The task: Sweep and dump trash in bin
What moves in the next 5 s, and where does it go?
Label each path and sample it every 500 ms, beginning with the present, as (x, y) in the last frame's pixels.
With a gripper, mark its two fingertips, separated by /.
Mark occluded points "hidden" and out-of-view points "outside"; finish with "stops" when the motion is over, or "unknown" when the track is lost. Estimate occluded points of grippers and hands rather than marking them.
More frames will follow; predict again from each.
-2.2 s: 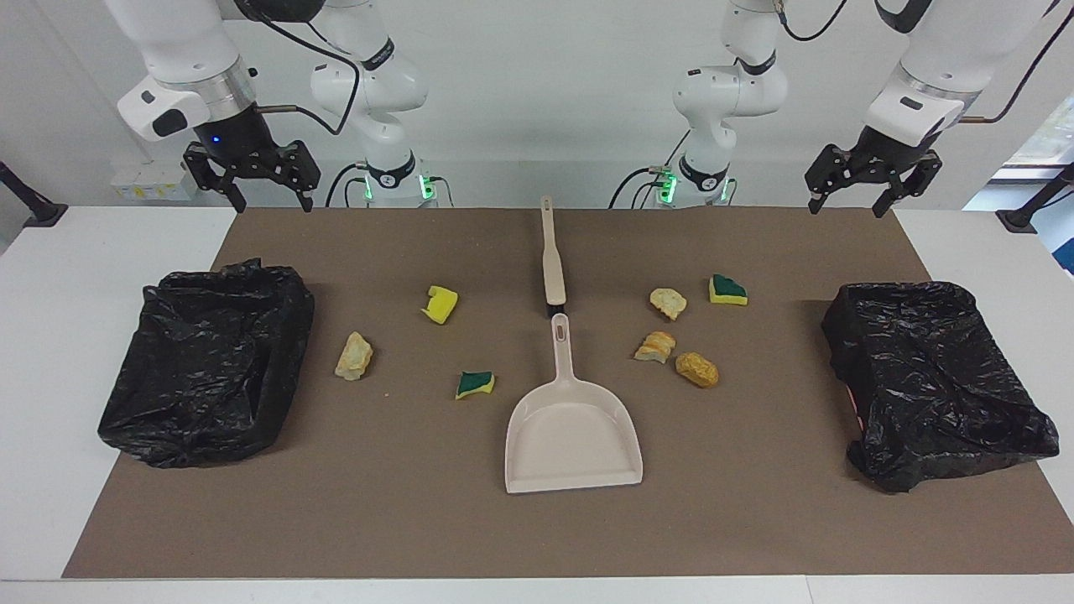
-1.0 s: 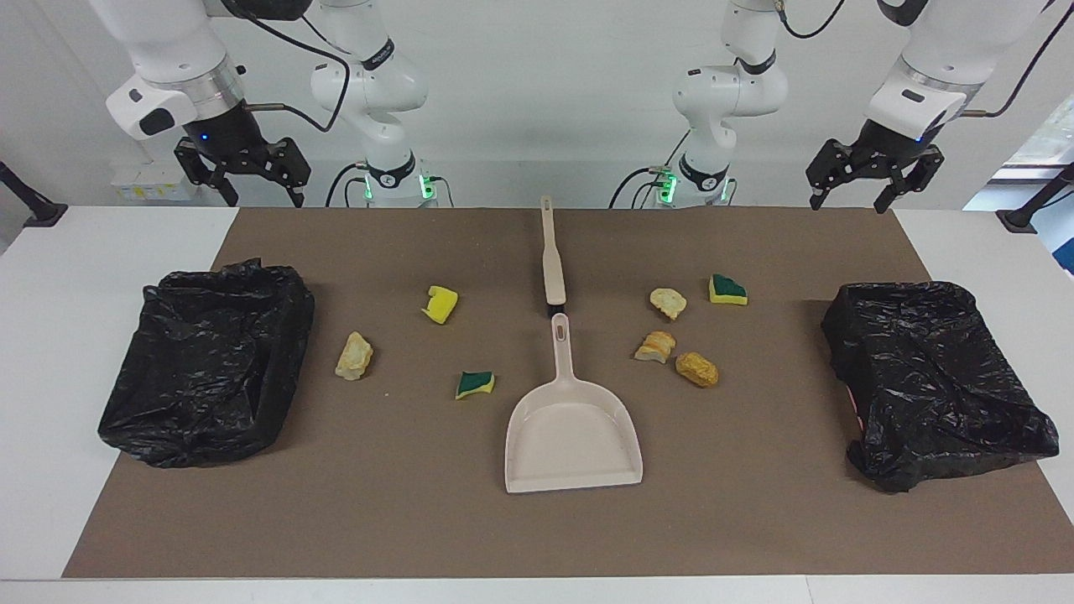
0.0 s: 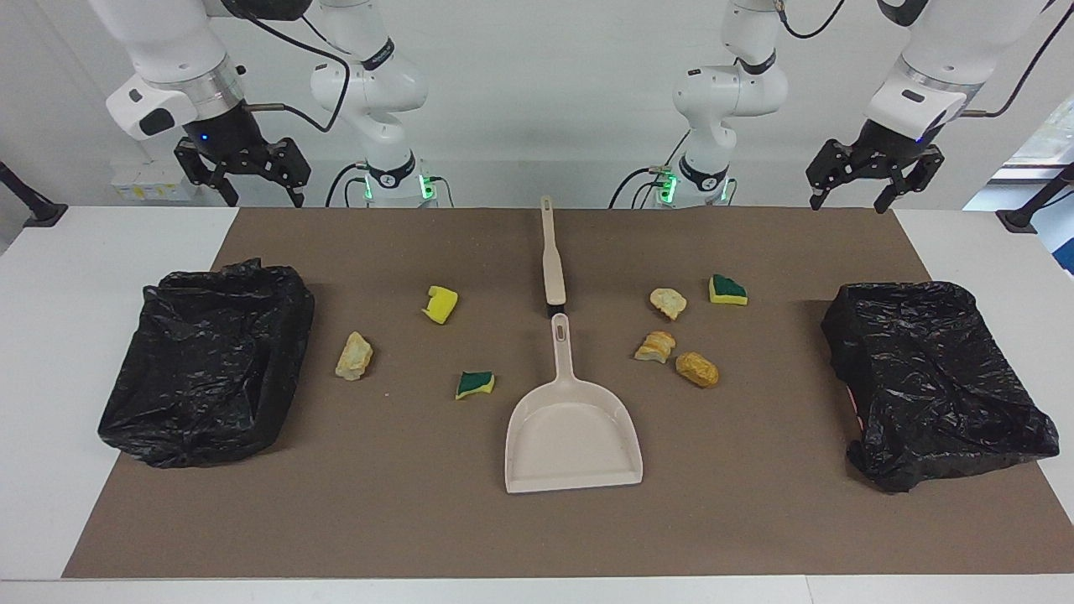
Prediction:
robot's left gripper: (818, 206)/(878, 208) (818, 206)/(878, 208) (818, 206)/(878, 208) (818, 206)/(878, 208) (818, 206)/(878, 208) (818, 206)/(878, 208) (818, 206)/(878, 208) (817, 206)/(877, 208) (787, 199)/(848, 204) (675, 196)/(730, 200) (595, 206)/(643, 210)
robot's right gripper: (237, 202)/(297, 203) (237, 202)/(297, 203) (237, 202)/(297, 203) (237, 202)/(297, 203) (237, 202)/(297, 203) (237, 202)/(297, 203) (234, 202)/(295, 203) (235, 202)/(296, 203) (237, 202)/(298, 203) (255, 207)/(316, 206) (294, 234)/(355, 229)

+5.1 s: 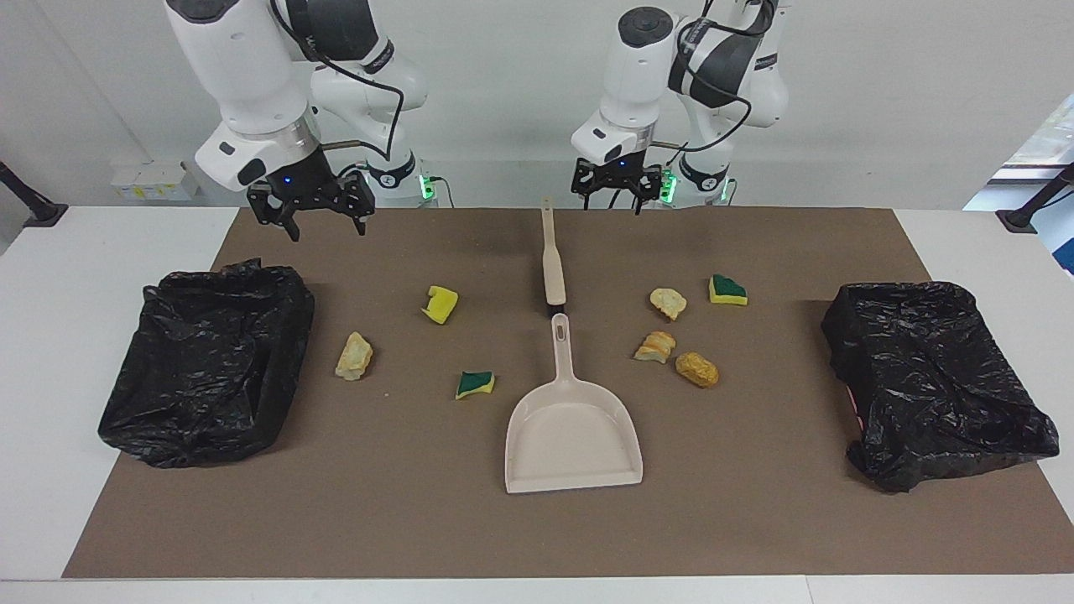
beige dustpan: (572, 426) (572, 426) (572, 426) (572, 426) (572, 426) (577, 423) (581, 401) (563, 360) (544, 331) (540, 320) (543, 321)
beige hand brush: (552, 263) (552, 263) (552, 263) (552, 263) hidden hidden (694, 285) (761, 290) (768, 286) (742, 286) (693, 296)
pale bread slice piece: (668, 302) (668, 302) (668, 302) (668, 302) (668, 302) (668, 302) (668, 302) (668, 302) (668, 302) (668, 302) (639, 307)
green and yellow sponge piece: (727, 290) (727, 290) (727, 290) (727, 290) (727, 290) (727, 290) (727, 290) (727, 290) (727, 290) (712, 290) (666, 294)
robot's left gripper: (587, 208)/(634, 212) (544, 224)/(585, 227) (532, 222)/(572, 225) (535, 224)/(564, 224) (545, 226)/(556, 227) (586, 231)/(598, 231) (673, 237)/(686, 234) (735, 248)/(746, 243) (735, 244)/(745, 238) (710, 242)/(721, 238) (669, 257)/(680, 255)
robot's right gripper: (300, 237)/(361, 232) (365, 279)/(423, 272) (452, 309)/(505, 299) (510, 337)/(558, 326) (546, 346)/(587, 338) (552, 347)/(568, 343) (530, 326)/(545, 319) (491, 311)/(501, 299) (464, 307)/(468, 293) (466, 311)/(467, 296) (469, 315)/(469, 301)

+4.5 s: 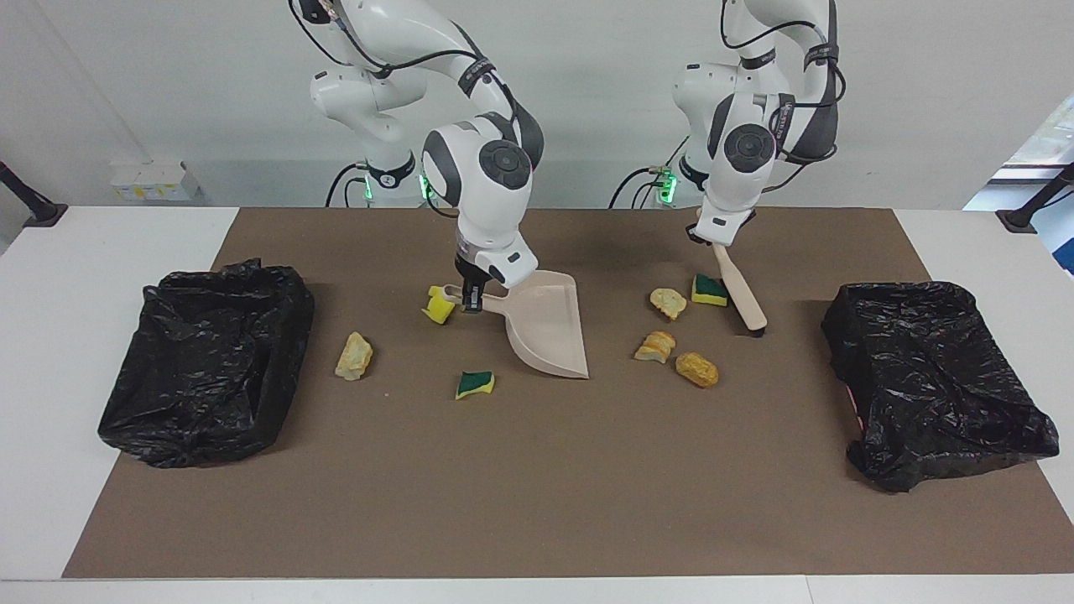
beige hand brush: (738, 287) (688, 296) (638, 304) (592, 292) (603, 298) (642, 312) (686, 330) (730, 347) (690, 332) (620, 302) (594, 287)
pale bread slice piece: (668, 302) (636, 307) (603, 312) (552, 308) (538, 304) stops
green and yellow sponge piece: (708, 290) (661, 295) (614, 298) (572, 289) stops
small striped croissant: (654, 347) (636, 352) (617, 355) (574, 351) (565, 353) (567, 354) (567, 354) (567, 354) (567, 354) (563, 351) (559, 347)
golden brown bread roll: (696, 369) (696, 370) (695, 371) (695, 371) (695, 371) (695, 371) (695, 371) (695, 371) (650, 356) (589, 331) (564, 319)
robot's left gripper: (706, 243)/(717, 239) (665, 258)/(676, 256) (632, 257)/(643, 258) (592, 245)/(604, 248) (597, 245)/(609, 247) (653, 268)/(665, 268) (737, 295)/(750, 294) (744, 304)/(757, 304) (688, 289)/(700, 290) (612, 254)/(623, 254) (583, 240)/(594, 241)

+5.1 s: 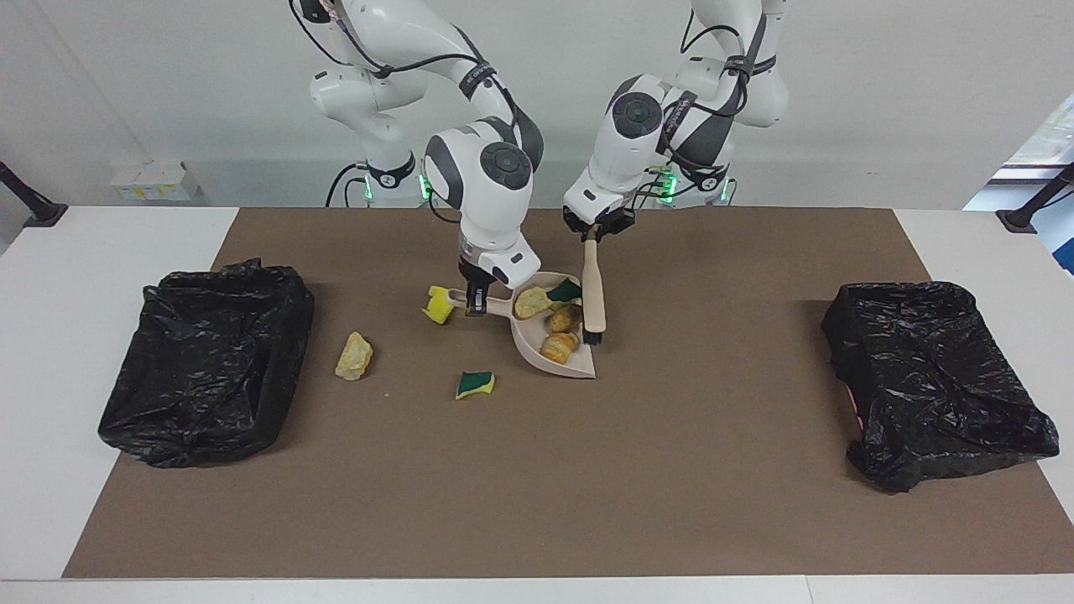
beige dustpan: (547, 322) (545, 327) (538, 333) (492, 334) (416, 342) (286, 329) (197, 319) (161, 319) (129, 303) (148, 303) (266, 327)
beige hand brush: (592, 287) (625, 269) (626, 258) (600, 243) (563, 229) stops
pale bread slice piece: (532, 302) (530, 308) (524, 313) (479, 312) (406, 317) (285, 302) (198, 293) (204, 309) (197, 329) stops
green and yellow sponge piece: (564, 292) (562, 298) (556, 305) (516, 302) (448, 309) (333, 300) (249, 295) (249, 304) (254, 304) (253, 304) hidden
small striped croissant: (559, 347) (559, 352) (551, 358) (504, 363) (423, 374) (287, 361) (199, 352) (198, 372) (209, 390) stops
golden brown bread roll: (562, 319) (565, 320) (558, 328) (516, 329) (442, 337) (315, 326) (228, 320) (222, 338) (231, 352) (232, 352) hidden
robot's left gripper: (583, 239)/(594, 240) (609, 219)/(621, 218) (607, 210)/(619, 209) (578, 202)/(589, 200) (551, 193)/(562, 192) (547, 185)/(557, 185) (547, 188)/(558, 187) (542, 212)/(580, 211) (573, 261)/(616, 261) (635, 285)/(683, 288) (729, 288)/(782, 294)
robot's right gripper: (471, 315)/(471, 301) (467, 325)/(467, 311) (460, 331)/(460, 317) (401, 331)/(403, 315) (321, 332)/(326, 316) (190, 309)/(201, 293) (72, 278)/(85, 264) (39, 276)/(52, 260) (7, 249)/(20, 232) (28, 247)/(43, 231) (165, 264)/(182, 251)

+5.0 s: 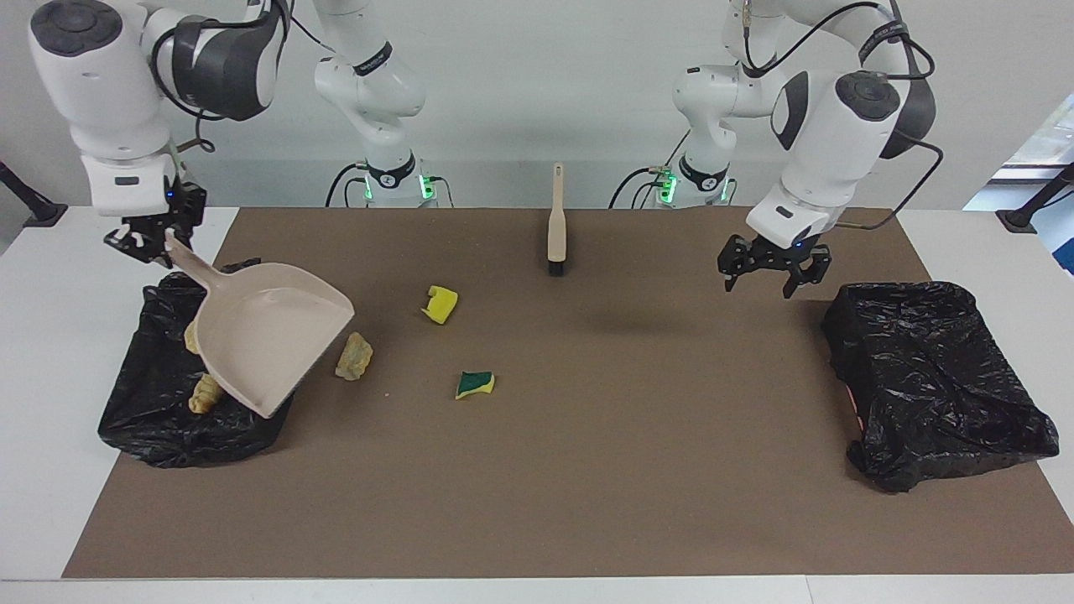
beige dustpan: (265, 327) (347, 342) (422, 364) (480, 391) (547, 399) (571, 404) stops
robot's left gripper: (728, 288)/(781, 294) (776, 244)/(834, 249) (810, 208)/(872, 212) (821, 197)/(883, 201) (821, 197)/(882, 201) (821, 197)/(882, 201) (820, 197)/(882, 201) (821, 197)/(883, 201) (821, 197)/(883, 201) (819, 198)/(881, 202) (790, 227)/(853, 234)
robot's right gripper: (162, 264)/(180, 251) (287, 259)/(306, 249) (375, 274)/(394, 267) (447, 306)/(465, 302) (528, 314)/(545, 313) (559, 326)/(575, 326) (547, 314)/(591, 313) (554, 261)/(598, 263) (551, 215)/(592, 216) (541, 196)/(580, 198) (546, 198)/(571, 200)

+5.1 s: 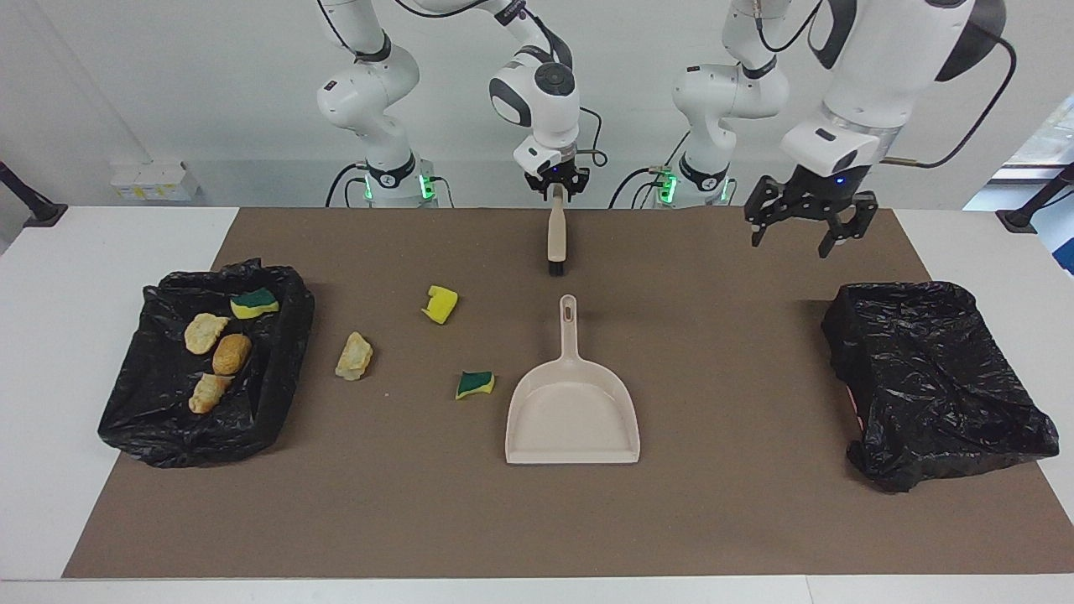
beige dustpan: (571, 406) (571, 406) (571, 406) (571, 408) (571, 409) (581, 413) (588, 401) (587, 383) (574, 364) (568, 343) (567, 336)
beige hand brush: (557, 225) (550, 229) (507, 239) (429, 271) (351, 303) (332, 326) (357, 332) (422, 321) (431, 309) (416, 281) (421, 267)
pale yellow bread chunk: (354, 356) (354, 356) (354, 356) (354, 356) (354, 356) (353, 356) (371, 354) (437, 343) (456, 339) stops
robot's left gripper: (758, 243)/(820, 253) (647, 292)/(703, 301) (561, 317)/(609, 325) (543, 321)/(587, 328) (560, 326)/(582, 329) (583, 333)/(599, 335) (628, 323)/(642, 330) (657, 325)/(666, 337) (654, 328)/(660, 340) (649, 319)/(652, 331) (648, 311)/(650, 323)
robot's right gripper: (547, 198)/(570, 199) (553, 200)/(563, 201) (512, 201)/(523, 203) (426, 231)/(438, 234) (333, 263)/(346, 266) (332, 287)/(345, 288) (355, 292)/(367, 292) (418, 282)/(429, 282) (427, 271)/(439, 271) (421, 240)/(432, 243) (459, 220)/(469, 224)

